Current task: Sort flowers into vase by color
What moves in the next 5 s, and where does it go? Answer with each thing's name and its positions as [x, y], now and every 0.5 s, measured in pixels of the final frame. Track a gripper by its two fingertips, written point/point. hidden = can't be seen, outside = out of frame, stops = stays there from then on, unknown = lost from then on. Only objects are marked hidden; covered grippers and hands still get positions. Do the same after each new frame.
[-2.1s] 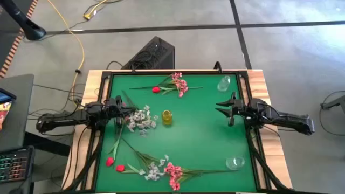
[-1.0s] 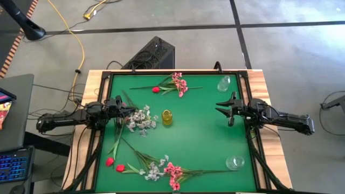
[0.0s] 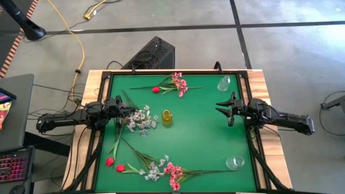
pink flower stem: [188, 174] [188, 174] [188, 174] [188, 174] [188, 174] [188, 174] [188, 174] [188, 174] [188, 174] [188, 174] [182, 166]
robot's left gripper: [136, 109]/[136, 109] [136, 108]/[136, 109] [136, 109]/[136, 109] [136, 111]/[136, 111] [133, 106]/[133, 106] [135, 108]/[135, 108] [137, 110]/[136, 117] [136, 112]/[135, 119] stops
robot's right gripper: [215, 109]/[216, 104] [216, 103]/[218, 99] [219, 98]/[220, 94] [222, 94]/[222, 92] [210, 100]/[210, 96] [188, 118]/[188, 113] [176, 148]/[176, 143] [191, 173]/[189, 165] [205, 180]/[204, 171] [205, 178]/[204, 169] [198, 166]/[198, 165]

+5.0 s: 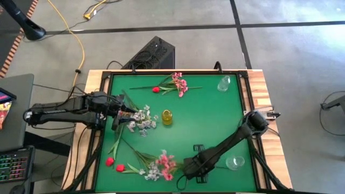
pink flower stem: [181, 165] [167, 139] [154, 101] [158, 94] [162, 87] [166, 83] [168, 87] [169, 92] stops
robot's left gripper: [136, 113]/[135, 120] [136, 113]/[135, 120] [136, 110]/[136, 117] [136, 106]/[136, 112] [135, 102]/[137, 107] stops
robot's right gripper: [197, 165]/[197, 164] [183, 142]/[183, 142] [159, 108]/[159, 108] [160, 93]/[160, 93] [164, 96]/[164, 96] [162, 98]/[162, 97] [161, 102]/[161, 101] [166, 105]/[166, 103] [172, 108]/[171, 101] [188, 111]/[187, 104] [198, 113]/[197, 106]

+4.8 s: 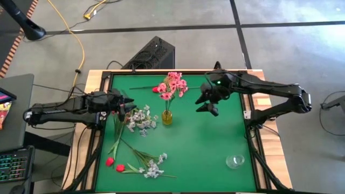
pink flower stem: [171, 85] [171, 85] [171, 85] [171, 85] [171, 85] [171, 85] [173, 83] [178, 53] [168, 23] [145, 63] [161, 108]
robot's left gripper: [134, 101]/[136, 106] [142, 99]/[144, 105] [143, 81]/[145, 87] [142, 84]/[143, 90] [142, 85]/[142, 91] [141, 90]/[141, 92] [144, 88]/[144, 88] [150, 75]/[150, 75] [151, 59]/[151, 59] [149, 93]/[149, 93] [153, 126]/[153, 126]
robot's right gripper: [196, 111]/[195, 104] [200, 121]/[199, 114] [203, 127]/[203, 119] [203, 130]/[203, 121] [202, 128]/[203, 120] [202, 128]/[203, 119] [202, 127]/[203, 119] [201, 124]/[202, 116] [196, 118]/[197, 110] [196, 118]/[196, 109] [197, 122]/[197, 113]

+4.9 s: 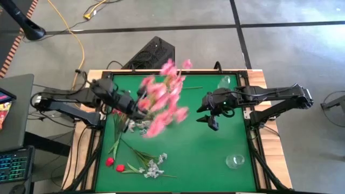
pink flower stem: [161, 103] [162, 124] [171, 124] [179, 124] [188, 124] [188, 120] [186, 114] [183, 108] [181, 104] [179, 102] [177, 101]
robot's left gripper: [154, 120]/[154, 120] [157, 131]/[157, 131] [160, 128]/[160, 128] [164, 132]/[164, 132] [164, 132]/[164, 132] [165, 131]/[164, 131] [156, 109]/[155, 116] [153, 99]/[153, 106] stops
robot's right gripper: [196, 121]/[197, 113] [195, 127]/[193, 118] [187, 128]/[183, 116] [172, 134]/[169, 122] [168, 133]/[165, 123] [167, 128]/[167, 128] [179, 115]/[179, 115] [172, 107]/[172, 106] [168, 105]/[168, 105] stops

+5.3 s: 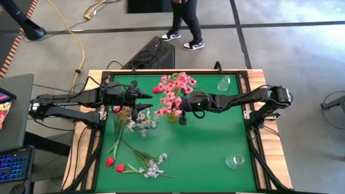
pink flower stem: [175, 100] [175, 104] [176, 106] stops
pink flower stem: [120, 119] [120, 119] [120, 119] [120, 119] [120, 119] [120, 119] [120, 119] [120, 120] [131, 119] [135, 106] [134, 92]
pale blue flower stem: [140, 117] [140, 117] [140, 117] [140, 117] [140, 117] [140, 117] [140, 117] [140, 117] [151, 117] stops
red tulip: [114, 148] [114, 148] [114, 148] [114, 148] [114, 148] [114, 148] [114, 148] [115, 147] [124, 147] stops
robot's left gripper: [152, 98]/[153, 105] [152, 98]/[153, 105] [152, 99]/[152, 106] [140, 110]/[143, 114] [120, 120]/[125, 122] [115, 126]/[120, 130] [115, 129]/[120, 133] [115, 132]/[119, 134] [127, 129]/[127, 129] [125, 110]/[125, 110] [124, 91]/[124, 91]
robot's right gripper: [167, 107]/[167, 106] [169, 108]/[170, 101] [176, 108]/[178, 99] [189, 114]/[190, 106] [192, 115]/[193, 107] [195, 116]/[197, 108] [195, 117]/[197, 108] [195, 116]/[197, 108] [194, 116]/[196, 108] [195, 116]/[197, 108] [204, 118]/[206, 109]

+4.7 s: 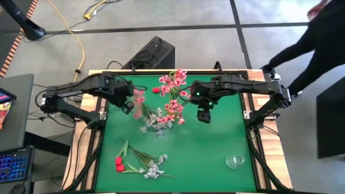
pink flower stem: [133, 102] [134, 85] [144, 76] [143, 87] [142, 94] [141, 94] [141, 93] [141, 86] [143, 69] [145, 63] [148, 65]
robot's left gripper: [124, 102]/[124, 102] [124, 85]/[124, 85] [127, 70]/[127, 70] [133, 70]/[133, 70] [132, 95]/[137, 98] [133, 106]/[139, 109] [133, 110]/[138, 112] [136, 110]/[136, 110] [135, 101]/[135, 101] [146, 78]/[146, 78] [160, 86]/[160, 86]
robot's right gripper: [199, 117]/[200, 109] [208, 119]/[210, 110] [213, 118]/[215, 110] [219, 108]/[222, 100] [219, 106]/[222, 99] [218, 108]/[221, 100] [217, 108]/[220, 100] [216, 108]/[219, 100] [216, 108]/[219, 100] [213, 107]/[216, 99] [213, 106]/[216, 99]

